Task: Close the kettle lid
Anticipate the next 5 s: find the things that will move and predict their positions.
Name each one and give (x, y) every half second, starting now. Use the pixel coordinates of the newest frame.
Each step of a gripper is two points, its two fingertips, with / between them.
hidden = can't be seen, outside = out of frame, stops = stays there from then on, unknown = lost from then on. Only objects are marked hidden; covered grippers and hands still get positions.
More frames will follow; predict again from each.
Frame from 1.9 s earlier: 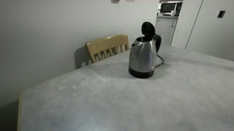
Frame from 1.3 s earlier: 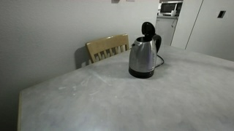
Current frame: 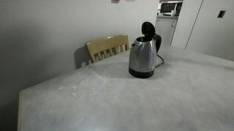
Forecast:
gripper: outside (196, 7)/(200, 4) (179, 1)/(179, 1) outside (169, 15)/(169, 15) (161, 20)/(161, 20) (156, 21)/(156, 21) (155, 22)/(155, 22) (155, 21)/(155, 21) (156, 23)/(156, 23) (155, 25)/(155, 25)

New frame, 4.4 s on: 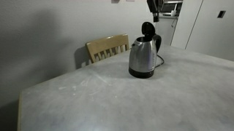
gripper: (156, 22)/(156, 22) (155, 25)/(155, 25) (153, 27)/(153, 27) (156, 24)/(156, 24) (163, 13)/(163, 13) (160, 12)/(159, 12) (192, 5)/(190, 3) (181, 12)/(181, 12) (159, 20)/(159, 20) (155, 22)/(155, 22) (153, 24)/(153, 24)

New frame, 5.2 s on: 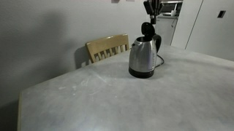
black kettle lid: (148, 29) (147, 30) (146, 31) (145, 33) (145, 34) (145, 35) (144, 35) (144, 35) (144, 36) (144, 37) (144, 38)
gripper: (153, 24)/(153, 24) (152, 26)/(152, 26) (150, 28)/(150, 28) (149, 31)/(149, 31) (149, 33)/(149, 33) (150, 34)/(150, 34) (150, 34)/(150, 34) (150, 34)/(149, 34) (143, 32)/(143, 32) (140, 38)/(139, 38) (138, 37)/(138, 37)

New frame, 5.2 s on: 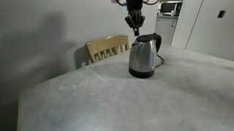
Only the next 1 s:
gripper: (137, 36)/(137, 36) (135, 28)/(135, 28) (138, 25)/(136, 25)

